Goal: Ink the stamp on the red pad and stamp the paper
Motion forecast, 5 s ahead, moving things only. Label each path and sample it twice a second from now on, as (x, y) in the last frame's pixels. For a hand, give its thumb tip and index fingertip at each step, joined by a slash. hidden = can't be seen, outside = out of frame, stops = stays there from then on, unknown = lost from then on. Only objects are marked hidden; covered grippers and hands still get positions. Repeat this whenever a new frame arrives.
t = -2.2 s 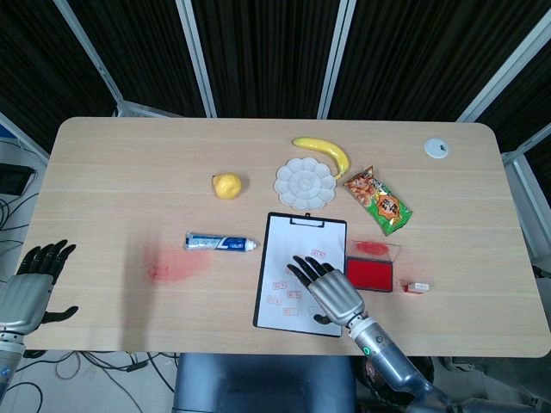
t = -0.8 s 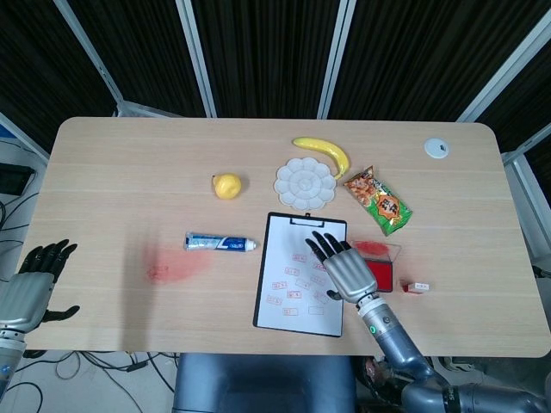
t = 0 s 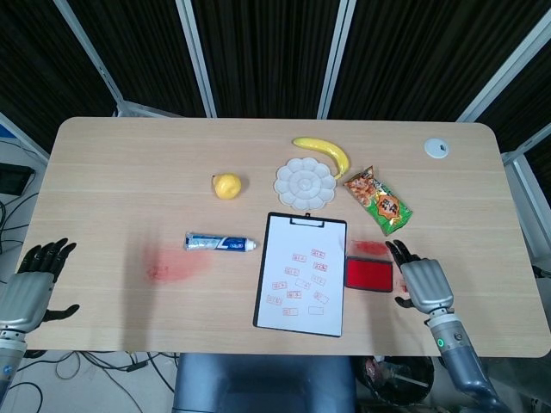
small white and red stamp: (417, 288) (417, 288) (417, 288) (417, 288) (417, 288) (416, 287) (416, 286) (416, 286) (413, 286) (401, 283) (383, 285)
right robot hand: (395, 299)/(386, 242) (401, 298)/(396, 260) (404, 293)/(403, 269) (410, 291)/(411, 276) (413, 290)/(414, 278) (414, 290)/(415, 279) (413, 290)/(413, 280) (411, 290)/(412, 281) (408, 289)/(410, 280) (396, 287)/(398, 278) (380, 290)/(381, 279)

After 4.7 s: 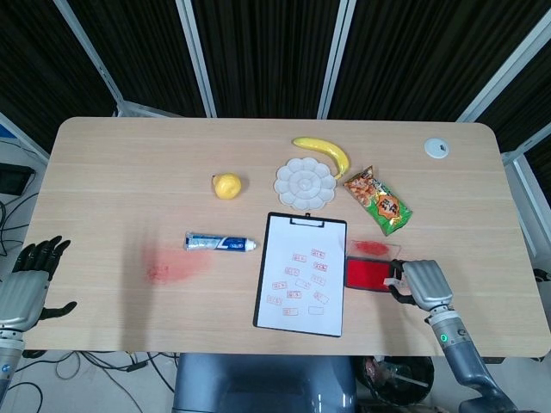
small white and red stamp: (394, 282) (375, 287) (357, 279) (357, 270) (357, 269) (359, 267) (363, 268) (364, 268) (345, 263) (307, 265) (283, 262)
right robot hand: (390, 286)/(392, 276) (373, 292)/(374, 281) (354, 283)/(349, 272) (354, 274)/(349, 264) (354, 273)/(349, 263) (356, 270)/(354, 259) (360, 271)/(359, 260) (361, 271)/(360, 261) (342, 267)/(340, 257) (303, 269)/(302, 259) (279, 267)/(277, 256)

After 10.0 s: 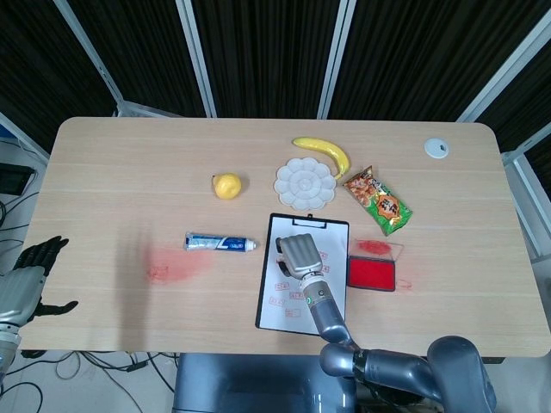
small white and red stamp: (282, 258) (282, 256) (309, 244) (348, 248) (398, 271) (410, 279) (413, 281) (417, 283) (419, 285) stops
right robot hand: (280, 262)/(279, 252) (279, 260)/(279, 250) (304, 248)/(304, 237) (342, 252)/(343, 240) (391, 274)/(393, 262) (403, 282)/(406, 272) (407, 284)/(411, 274) (411, 286)/(414, 275) (413, 287)/(417, 277) stops

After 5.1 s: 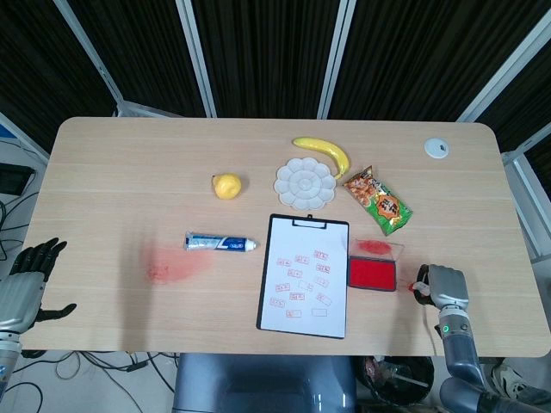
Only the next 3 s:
right robot hand: (415, 291)/(419, 281) (416, 293)/(419, 283) (415, 295)/(417, 283) (413, 297)/(415, 278) (411, 297)/(413, 274) (411, 296)/(413, 266) (413, 297)/(415, 254)

